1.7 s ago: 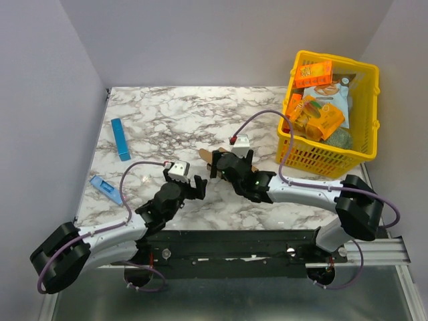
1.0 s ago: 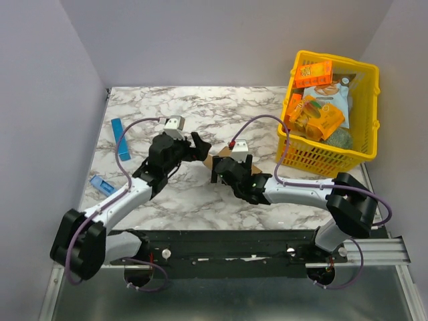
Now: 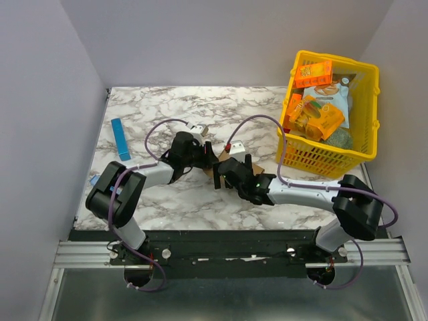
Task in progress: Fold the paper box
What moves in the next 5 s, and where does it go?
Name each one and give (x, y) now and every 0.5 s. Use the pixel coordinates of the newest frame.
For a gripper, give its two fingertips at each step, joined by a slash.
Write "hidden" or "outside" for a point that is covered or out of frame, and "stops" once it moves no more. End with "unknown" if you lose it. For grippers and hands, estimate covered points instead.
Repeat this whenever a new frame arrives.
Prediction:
brown cardboard box: (234, 170) (236, 171) (237, 171) (240, 165) (243, 162) (248, 165) (248, 166) (246, 167) (244, 168) stops
robot's left gripper: (210, 157)/(218, 160) (208, 157)/(218, 159) (208, 156)/(218, 159) (209, 155)/(218, 157) (209, 151)/(222, 156) (210, 157)/(221, 160) (214, 156)/(220, 158) (215, 159)/(219, 160) (214, 161)/(218, 162) (216, 162)/(219, 163) (218, 163)/(222, 164)
robot's right gripper: (216, 175)/(238, 170) (222, 165)/(241, 152) (227, 178)/(240, 161) (234, 174)/(245, 159) (233, 174)/(247, 157) (229, 154)/(245, 139) (237, 158)/(252, 145) (234, 160)/(248, 147) (229, 164)/(243, 152) stops

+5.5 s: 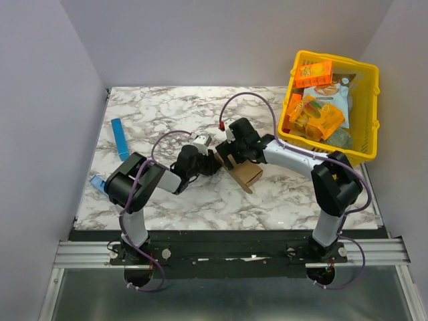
brown cardboard box: (241, 169) (241, 169) (238, 175) (232, 186) (225, 202) (222, 207) (222, 207) (222, 207) (221, 207) (221, 204) (225, 197)
robot's left gripper: (218, 163)/(222, 164) (219, 163)/(223, 164) (216, 162)/(224, 164) (197, 158)/(212, 162) (191, 168)/(206, 173) (189, 187)/(204, 189) (185, 191)/(200, 193) (185, 191)/(200, 193) (185, 189)/(200, 191) (186, 183)/(201, 184) (185, 175)/(201, 177)
robot's right gripper: (225, 166)/(241, 154) (225, 166)/(241, 154) (225, 166)/(241, 155) (221, 183)/(234, 170) (223, 189)/(227, 184) (226, 189)/(232, 182) (237, 205)/(249, 196) (240, 234)/(252, 229) (234, 233)/(242, 231) (234, 229)/(234, 228) (237, 214)/(237, 214)

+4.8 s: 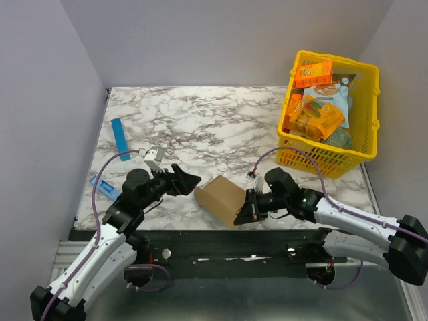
brown cardboard box: (222, 199) (232, 191) (239, 186) (244, 183) (245, 183) stops
robot's left gripper: (184, 175)/(200, 177) (190, 181)/(205, 182) (200, 184)/(212, 182) (209, 181)/(217, 176) (218, 183)/(222, 177) (226, 180)/(229, 176) (226, 176)/(227, 174) (228, 171)/(228, 171) (228, 168)/(228, 168) (228, 169)/(228, 169) (226, 171)/(226, 171)
robot's right gripper: (235, 222)/(235, 222) (240, 204)/(240, 204) (249, 200)/(249, 200) (252, 197)/(252, 197) (253, 197)/(253, 197) (253, 198)/(253, 198) (253, 198)/(254, 199) (256, 193)/(267, 199) (237, 191)/(257, 183) (235, 195)/(253, 185) (237, 193)/(249, 186)

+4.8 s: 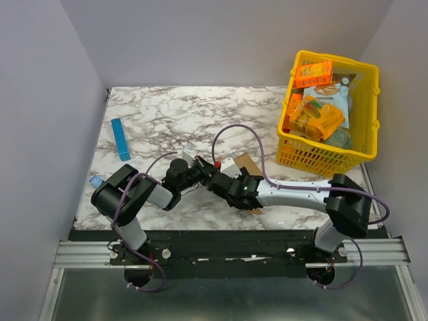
brown cardboard box: (244, 181) (247, 178) (245, 179) (238, 186) (232, 184) (230, 185) (229, 188) (230, 188) (232, 188) (231, 187) (229, 186)
robot's left gripper: (227, 169)/(227, 169) (221, 175)/(225, 170) (206, 169)/(214, 162) (189, 165)/(199, 158) (192, 161)/(203, 161) (197, 161)/(206, 164) (201, 162)/(206, 165) (202, 164)/(205, 166) (208, 169)/(209, 170) (205, 171)/(205, 171) (202, 172)/(202, 172)
robot's right gripper: (234, 194)/(249, 186) (243, 189)/(250, 185) (247, 189)/(247, 189) (242, 190)/(242, 190) (238, 188)/(238, 188) (234, 185)/(234, 185) (235, 188)/(235, 188) (235, 188)/(235, 188) (237, 186)/(237, 186) (236, 184)/(244, 173) (246, 183)/(258, 172)

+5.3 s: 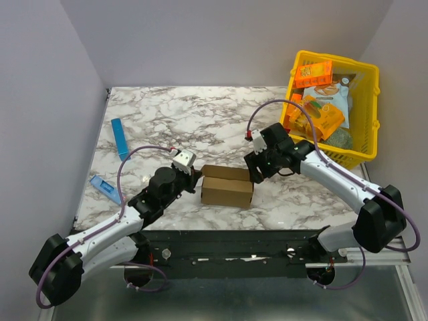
robot's left gripper: (201, 171)/(201, 171) (201, 171)/(201, 171) (200, 169)/(200, 169) (201, 171)/(201, 171) (203, 173)/(203, 173) (204, 176)/(204, 176) (202, 177)/(202, 177) (201, 178)/(201, 178) (207, 172)/(207, 172) (210, 164)/(210, 164) (209, 170)/(209, 170)
robot's right gripper: (250, 180)/(262, 172) (257, 176)/(257, 176) (258, 167)/(258, 167) (256, 169)/(256, 169) (257, 170)/(257, 170) (256, 174)/(256, 174) (252, 177)/(252, 177) (251, 183)/(251, 183) (257, 178)/(257, 178) (260, 173)/(260, 173) (260, 172)/(260, 172)

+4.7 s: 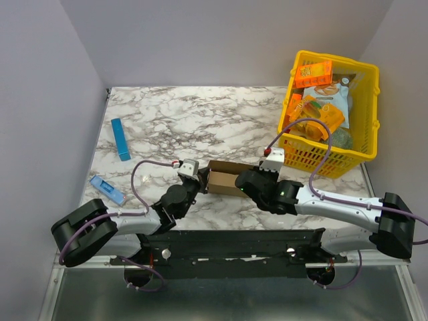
brown cardboard box: (231, 179) (232, 180) (232, 182) (235, 185) (235, 187) (236, 188) (237, 189) stops
robot's left gripper: (209, 167)/(209, 167) (209, 170)/(209, 170) (210, 169)/(210, 169) (213, 171)/(213, 171) (214, 173)/(214, 173) (213, 175)/(213, 175) (214, 178)/(214, 178) (215, 181)/(215, 181) (216, 180)/(216, 180) (218, 178)/(218, 178) (220, 176)/(220, 176)
robot's right gripper: (260, 172)/(260, 172) (259, 173)/(259, 173) (260, 178)/(260, 178) (263, 184)/(263, 184) (264, 186)/(264, 186) (265, 187)/(265, 187) (266, 187)/(266, 187) (267, 188)/(267, 188) stops

